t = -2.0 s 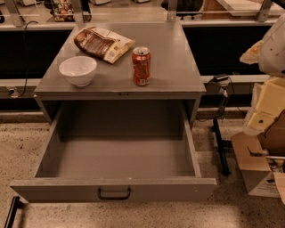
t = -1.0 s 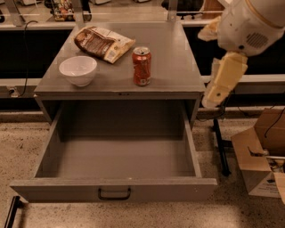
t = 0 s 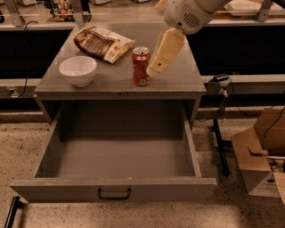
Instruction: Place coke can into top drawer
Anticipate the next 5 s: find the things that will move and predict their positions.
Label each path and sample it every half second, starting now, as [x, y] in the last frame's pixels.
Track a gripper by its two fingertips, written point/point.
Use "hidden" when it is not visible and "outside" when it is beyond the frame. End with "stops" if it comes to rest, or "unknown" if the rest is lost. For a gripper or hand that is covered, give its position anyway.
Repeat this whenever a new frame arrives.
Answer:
robot gripper: [151, 74]/[154, 9] [147, 78]/[161, 19] [143, 77]/[166, 24] [142, 68]/[173, 23] [138, 61]/[171, 24] [131, 63]/[162, 30] [126, 67]/[155, 37] [125, 65]/[151, 39] [127, 59]/[142, 44] [127, 58]/[139, 44] [126, 57]/[137, 45]

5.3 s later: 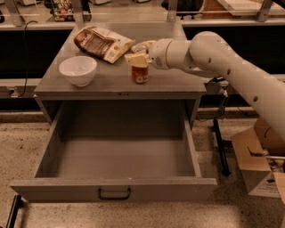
red coke can: [140, 64] [133, 58] [136, 62] [143, 71] [147, 80] [146, 81] [145, 88] [144, 99] [143, 107] [142, 112] [139, 118]
robot gripper: [126, 57]/[136, 45] [118, 52]/[128, 38] [121, 55]/[130, 41] [128, 65]/[137, 51] [133, 77]/[141, 61] [132, 78]/[140, 62] [132, 84]/[139, 69] [131, 96]/[137, 79] [130, 105]/[134, 87] [129, 110]/[133, 92] [127, 117]/[131, 100]

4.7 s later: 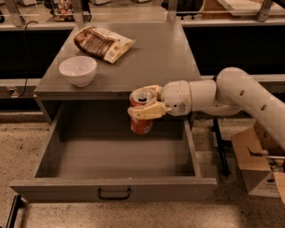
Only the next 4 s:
red coke can: [141, 113] [138, 121] [137, 128] [136, 134] [135, 142] [134, 147] [134, 149] stops
robot gripper: [129, 111]/[132, 94] [127, 120]/[130, 103] [126, 129]/[129, 111] [125, 136]/[128, 118] [124, 145]/[127, 126] [124, 151]/[126, 132] [124, 152]/[126, 134] [129, 159]/[130, 125] [134, 165]/[133, 116]

